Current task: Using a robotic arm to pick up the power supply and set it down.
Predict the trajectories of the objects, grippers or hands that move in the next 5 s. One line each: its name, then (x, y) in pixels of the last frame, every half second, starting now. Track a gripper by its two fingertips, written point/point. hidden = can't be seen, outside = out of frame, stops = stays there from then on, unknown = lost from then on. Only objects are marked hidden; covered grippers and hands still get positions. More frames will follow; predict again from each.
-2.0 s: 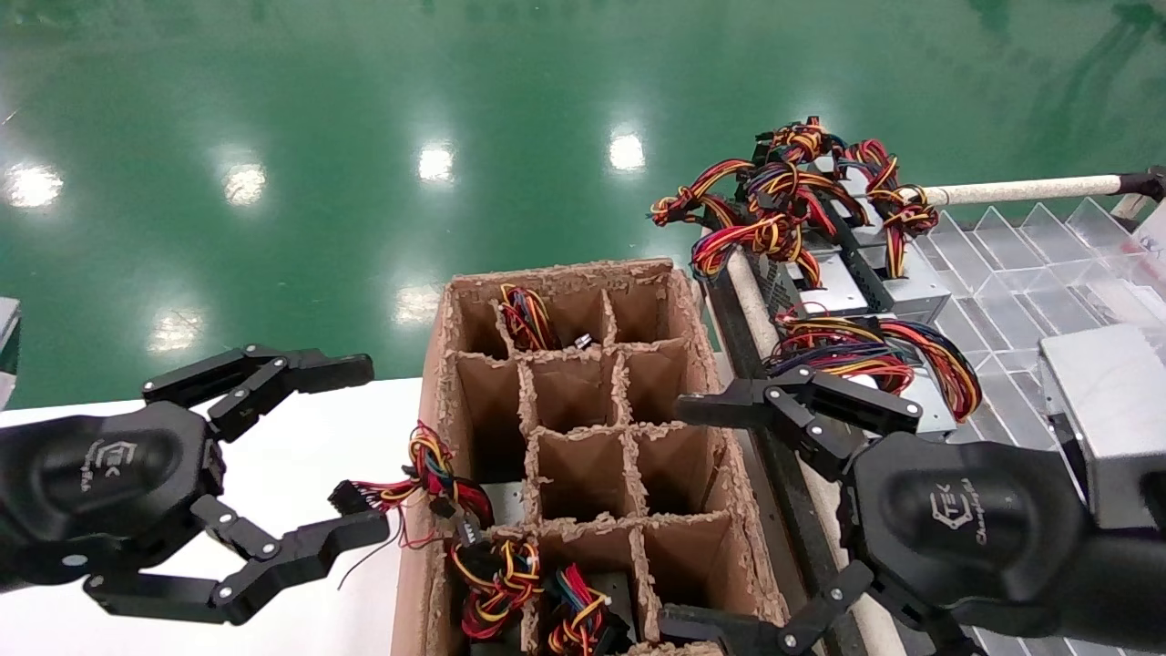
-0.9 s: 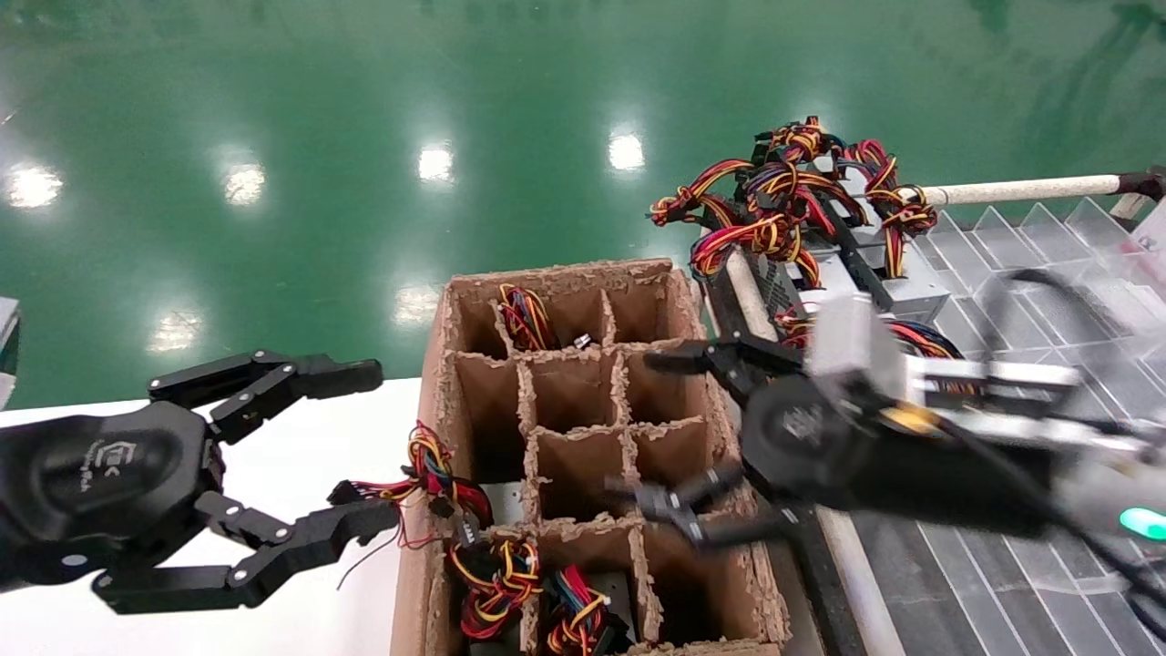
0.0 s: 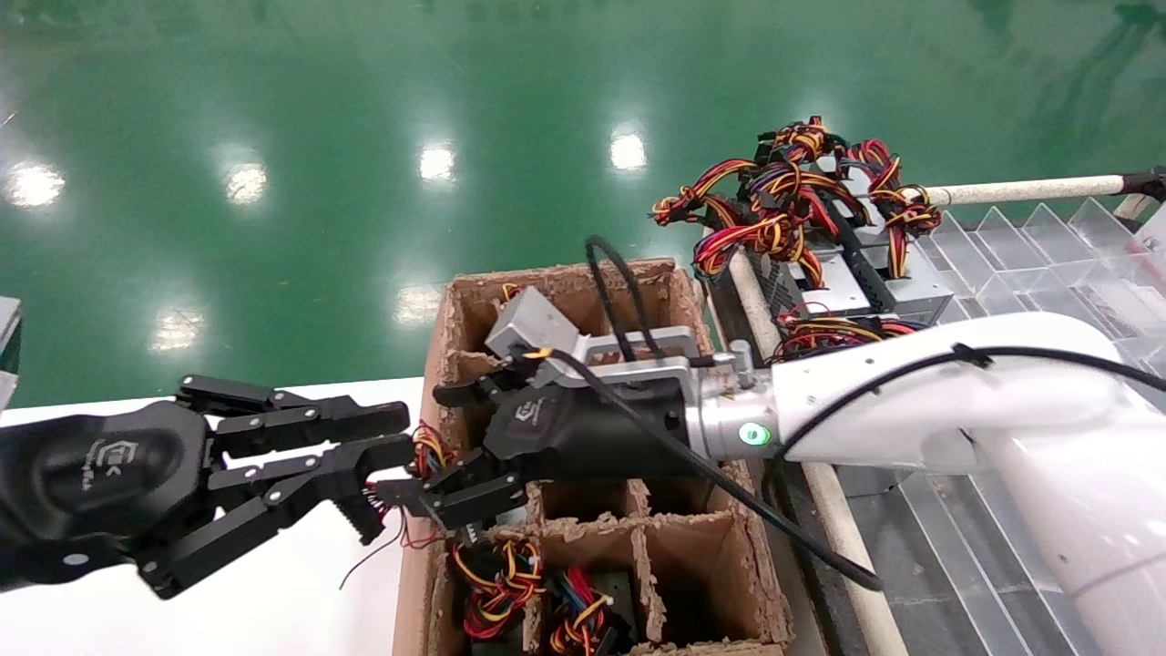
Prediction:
grey power supply with coloured cables: (492, 510) (492, 510) (492, 510) (493, 500) (517, 431) (577, 296) (691, 135) (873, 36) (1013, 69) (1034, 161) (950, 197)
robot's right gripper: (428, 509)/(468, 428) (433, 519)/(467, 446) (439, 505)/(463, 457) (443, 494)/(454, 473) (460, 368)/(469, 350) (528, 186)/(533, 162) outside outside outside (1073, 11)/outside (981, 59)/(987, 41)

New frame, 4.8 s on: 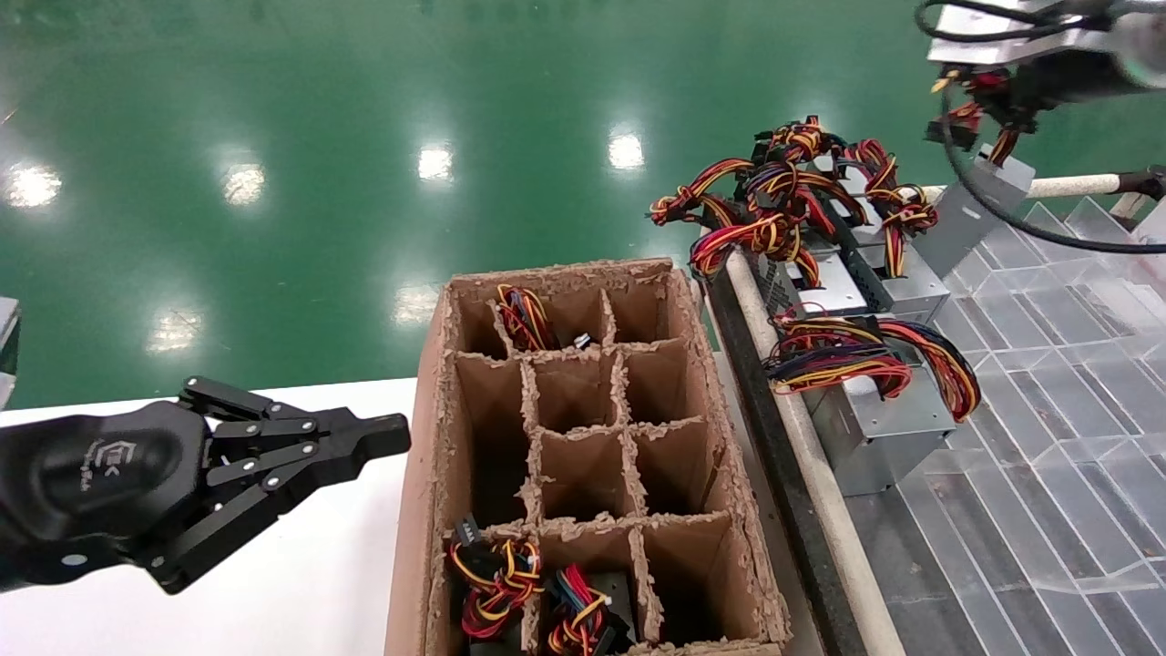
grey power supply with coloured cables: (967, 204) (924, 186) (925, 187) (931, 188) (911, 196) stops
robot's right gripper: (1007, 59)/(1014, 40) (950, 56)/(956, 39) (934, 72)/(940, 55) (986, 60)/(994, 43) (958, 72)/(965, 56) (899, 109)/(903, 94) (887, 112)/(893, 93) (830, 104)/(849, 66) (755, 169)/(792, 116) (706, 244)/(750, 189) (684, 328)/(723, 259)

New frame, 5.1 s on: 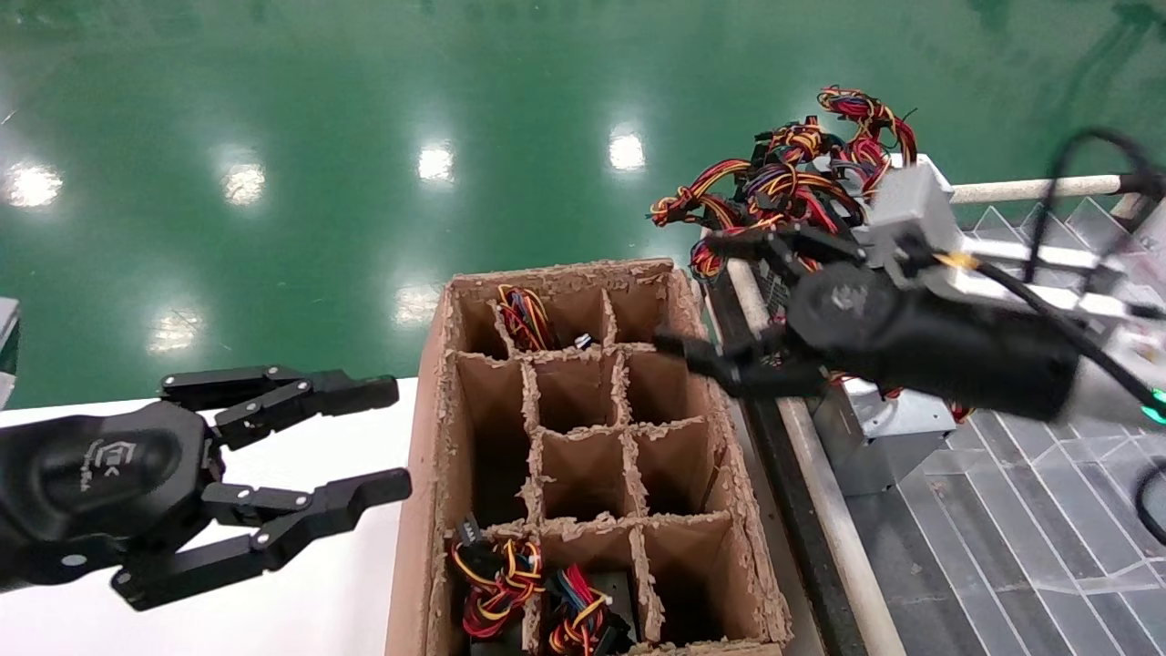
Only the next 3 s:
robot's left gripper: (407, 456)/(399, 396) (395, 492)/(382, 372) (383, 512)/(368, 361) stops
robot's right gripper: (682, 352)/(719, 277) (697, 570)/(707, 424) outside/(710, 483) (708, 635)/(709, 463) (707, 626)/(709, 458) stops

